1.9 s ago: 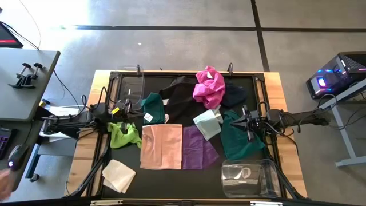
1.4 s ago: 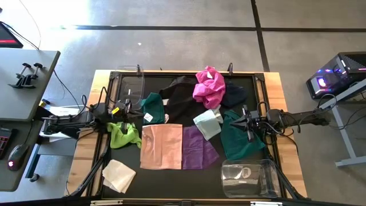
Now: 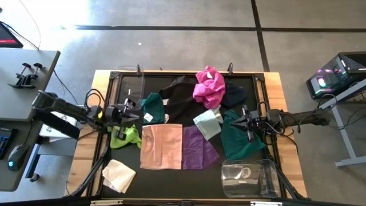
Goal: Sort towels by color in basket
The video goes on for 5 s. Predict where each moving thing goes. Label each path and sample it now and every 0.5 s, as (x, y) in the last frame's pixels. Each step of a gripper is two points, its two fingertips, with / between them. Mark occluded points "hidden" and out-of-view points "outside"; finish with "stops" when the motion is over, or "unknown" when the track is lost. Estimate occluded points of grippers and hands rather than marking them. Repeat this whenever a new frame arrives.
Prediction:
peach towel: (161, 146) (161, 146) (161, 146) (161, 146) (164, 146) (164, 148) (163, 136) (163, 124) (154, 107) (133, 81) (129, 77)
left gripper: (140, 117)/(140, 118) (164, 123)/(164, 125) (171, 130)/(171, 136) (166, 137)/(166, 150) (167, 137)/(167, 152) (166, 144)/(166, 146) (164, 130)/(164, 133) (161, 117)/(162, 119) (152, 101)/(154, 103) (134, 80)/(137, 82) (130, 80)/(133, 81)

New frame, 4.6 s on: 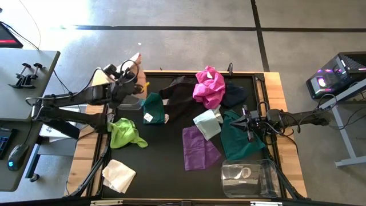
peach towel: (130, 77) (129, 77) (133, 87) (133, 90) stops
left gripper: (132, 77)/(134, 79) (130, 80)/(132, 81) (136, 94)/(138, 94) (137, 97)/(139, 97) (136, 94)/(139, 94) (135, 90)/(137, 91) (137, 91)/(139, 92) (139, 93)/(142, 93) (136, 90)/(138, 91) (140, 97)/(141, 98) (144, 105)/(143, 107)

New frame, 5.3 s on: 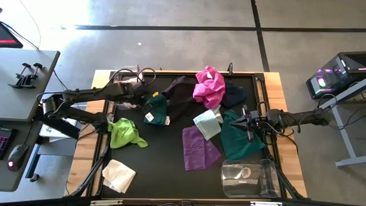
left gripper: (147, 110)/(145, 112) (154, 113)/(153, 114) (169, 114)/(169, 116) (169, 117)/(169, 119) (170, 117)/(170, 118) (172, 116)/(172, 118) stops
right gripper: (230, 123)/(230, 125) (230, 123)/(230, 125) (230, 123)/(230, 125) (231, 123)/(231, 125) (233, 124)/(233, 126) (234, 125)/(234, 126) (229, 119)/(229, 123) (224, 114)/(223, 120) (229, 117)/(225, 129) (230, 120)/(226, 130) (229, 123)/(228, 126)

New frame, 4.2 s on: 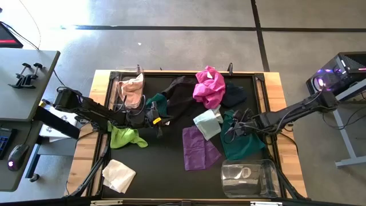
large dark teal towel: (239, 138) (237, 137) (233, 135) (231, 143) (238, 165) (243, 175) (246, 176) (250, 175) (248, 177) (244, 179) (244, 179)
right gripper: (230, 118)/(225, 133) (229, 121)/(227, 128) (228, 123)/(227, 126) (233, 136)/(233, 138) (244, 160)/(243, 162) (247, 171)/(247, 173) (247, 171)/(247, 173) (247, 167)/(246, 170) (245, 170)/(244, 173) (242, 173)/(241, 175) (241, 170)/(240, 176)

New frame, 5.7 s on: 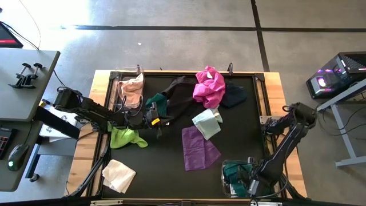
right gripper: (239, 165)/(237, 177) (231, 155)/(229, 162) (228, 138)/(226, 142) (228, 122)/(224, 128) (218, 123)/(215, 132) (209, 116)/(206, 128) (209, 112)/(205, 120) (211, 112)/(211, 118) (210, 116)/(210, 123) (208, 120)/(206, 129) (207, 123)/(204, 132)

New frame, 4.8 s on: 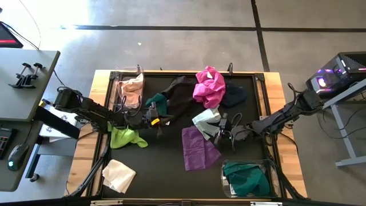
pale mint towel: (207, 122) (207, 122) (207, 122) (207, 122) (207, 122) (209, 121) (208, 114) (206, 105) (176, 96) (146, 88) (133, 89)
left gripper: (174, 116)/(174, 118) (173, 114)/(173, 116) (178, 115)/(178, 117) (188, 119)/(189, 122) (196, 116)/(199, 125) (208, 112)/(210, 121) (208, 110)/(209, 116) (205, 107)/(205, 109) (175, 100)/(176, 102) (146, 93)/(148, 95) (136, 94)/(138, 96)

